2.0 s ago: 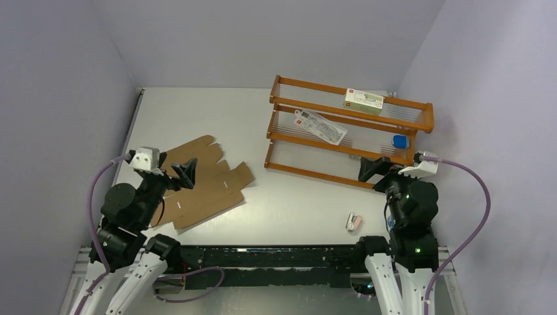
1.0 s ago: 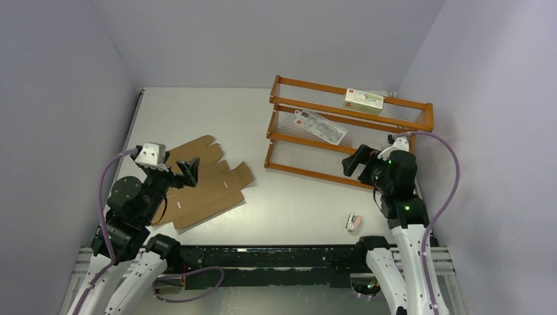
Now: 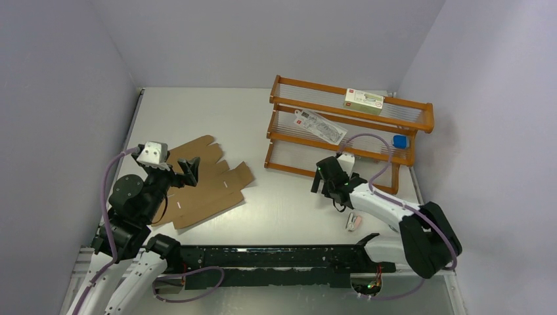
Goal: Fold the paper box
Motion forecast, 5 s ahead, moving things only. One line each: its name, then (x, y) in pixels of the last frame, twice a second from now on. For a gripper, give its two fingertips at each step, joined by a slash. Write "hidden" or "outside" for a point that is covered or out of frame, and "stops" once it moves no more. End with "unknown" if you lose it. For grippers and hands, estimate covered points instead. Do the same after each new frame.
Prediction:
brown cardboard box blank: (197, 184) (197, 184) (197, 184) (197, 184) (197, 184) (197, 184) (199, 183) (223, 164) (223, 191) (218, 208) (222, 205)
orange wooden rack: (346, 132) (347, 118) (343, 94) (342, 88) stops
white and green carton: (364, 101) (365, 85) (360, 61) (359, 55) stops
flat clear plastic packet: (320, 127) (323, 113) (320, 89) (320, 81) stops
small blue block: (399, 141) (401, 124) (393, 102) (391, 97) stops
small grey-white carton: (363, 157) (366, 142) (362, 119) (361, 113) stops
robot's left gripper: (171, 151)/(199, 156) (170, 151)/(198, 156) (170, 151)/(198, 156) (171, 151)/(199, 156) (172, 152)/(199, 154) (166, 156)/(194, 155) (167, 156)/(195, 155) (173, 158)/(199, 157) (188, 179)/(211, 172) (185, 186)/(206, 175) (190, 187)/(212, 177)
robot's right gripper: (319, 186)/(342, 192) (330, 168)/(351, 177) (324, 143)/(345, 151) (317, 135)/(338, 141) (277, 151)/(298, 150) (249, 165)/(262, 162) (248, 173)/(251, 173) (273, 160)/(273, 160) (282, 183)/(282, 183) (276, 171)/(288, 170) (249, 167)/(258, 166)

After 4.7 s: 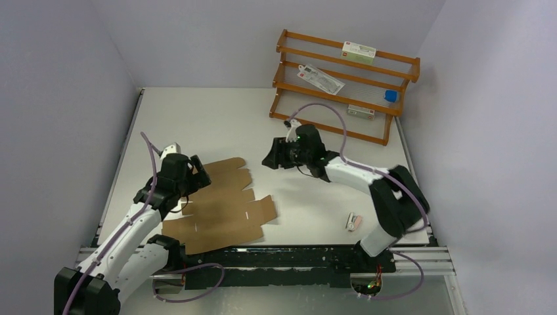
brown cardboard box blank: (218, 208) (226, 202) (233, 196) (240, 191) (259, 184) (263, 172) stops
robot's left gripper: (186, 187)/(208, 176) (194, 187)/(216, 179) (198, 186)/(219, 179) (200, 185)/(221, 178) (200, 185)/(220, 177) (208, 198)/(224, 188) (216, 199)/(231, 190) (223, 195)/(230, 191) (220, 178)/(228, 175) (227, 148)/(241, 145) (204, 160)/(223, 154)
robot's right gripper: (263, 162)/(273, 161) (240, 171)/(248, 170) (236, 164)/(239, 164) (270, 156)/(270, 156) (306, 165)/(306, 165) (308, 161)/(315, 168) (299, 140)/(318, 145) (290, 153)/(310, 154) (284, 186)/(303, 184) (284, 201)/(306, 198) (285, 156)/(307, 155)

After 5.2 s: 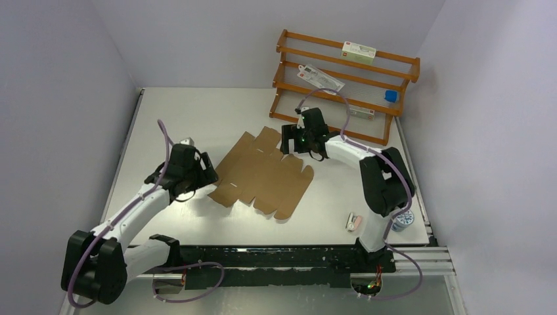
brown cardboard box blank: (260, 174) (260, 174) (264, 176) (267, 177) (267, 178) (267, 178) (267, 178) (266, 179) (268, 179) stops
robot's left gripper: (199, 184)/(218, 177) (208, 187)/(225, 180) (219, 168)/(235, 163) (234, 149)/(250, 145) (208, 142)/(225, 138) (212, 158)/(227, 155) (219, 158)/(229, 156) (217, 155)/(229, 153) (227, 133)/(239, 133) (234, 143)/(243, 142) (244, 149)/(246, 149)
robot's right gripper: (281, 149)/(302, 147) (280, 161)/(299, 158) (286, 188)/(305, 186) (291, 193)/(312, 192) (289, 156)/(311, 154) (287, 138)/(305, 137) (284, 141)/(298, 140) (292, 142)/(292, 142) (293, 137)/(293, 137) stops

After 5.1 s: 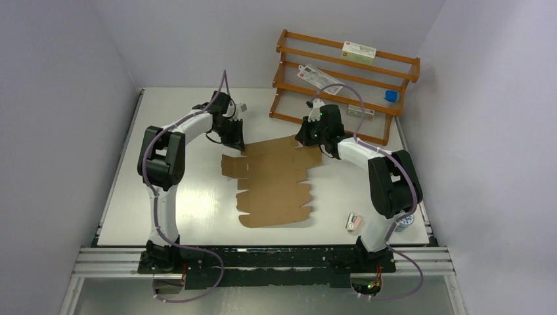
brown cardboard box blank: (272, 180) (272, 182) (275, 184) (277, 185) (278, 186) (274, 195) (273, 193) (273, 194) (274, 195) (275, 198) (277, 201)
robot's left gripper: (246, 150)/(246, 150) (248, 146)/(248, 146) (254, 147)/(254, 148) (251, 149)/(251, 149) (256, 151)/(256, 152) (249, 152)/(256, 155) (228, 162)/(245, 165) (231, 179)/(245, 180) (242, 180)/(249, 181) (250, 184)/(255, 185) (244, 174)/(254, 177)
robot's right gripper: (296, 137)/(296, 137) (298, 134)/(304, 132) (282, 137)/(295, 128) (277, 152)/(285, 138) (281, 153)/(283, 148) (279, 160)/(279, 160) (280, 158)/(281, 158) (280, 159)/(280, 159) (280, 160)/(280, 160) (279, 161)/(279, 161) (283, 164)/(283, 164)

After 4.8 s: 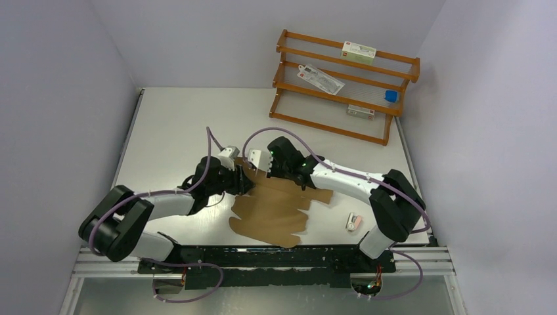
brown cardboard box blank: (276, 202) (278, 198) (279, 198) (279, 197) (281, 192) (283, 195) (284, 197) (286, 201) (286, 196) stops
robot's left gripper: (248, 182)/(255, 184) (228, 147)/(241, 149) (235, 157)/(243, 159) (242, 160)/(243, 160) (250, 168)/(250, 168) (253, 176)/(254, 177) (248, 178)/(249, 179) (242, 178)/(243, 178) stops
robot's right gripper: (281, 165)/(281, 165) (284, 161)/(284, 161) (284, 161)/(284, 160) (284, 159)/(284, 159) (281, 157)/(281, 157) (282, 165)/(282, 164) (283, 171)/(282, 168) (289, 176)/(290, 169) (293, 179)/(295, 172) (298, 156)/(302, 140) (296, 161)/(297, 146)

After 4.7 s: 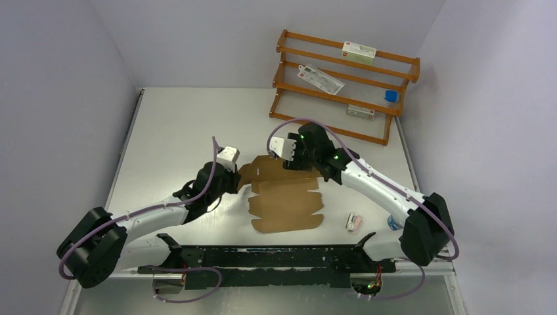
robot's left gripper: (241, 175)/(241, 175) (241, 176)/(241, 176) (241, 175)/(241, 176) (246, 170)/(246, 170) (251, 170)/(252, 171) (256, 179)/(258, 180) (249, 183)/(254, 185) (244, 175)/(259, 182) (219, 152)/(236, 156) (227, 160)/(239, 164) (242, 173)/(250, 178)
robot's right gripper: (298, 159)/(301, 142) (296, 162)/(297, 149) (296, 157)/(297, 155) (300, 167)/(300, 167) (301, 168)/(301, 168) (297, 173)/(297, 173) stops

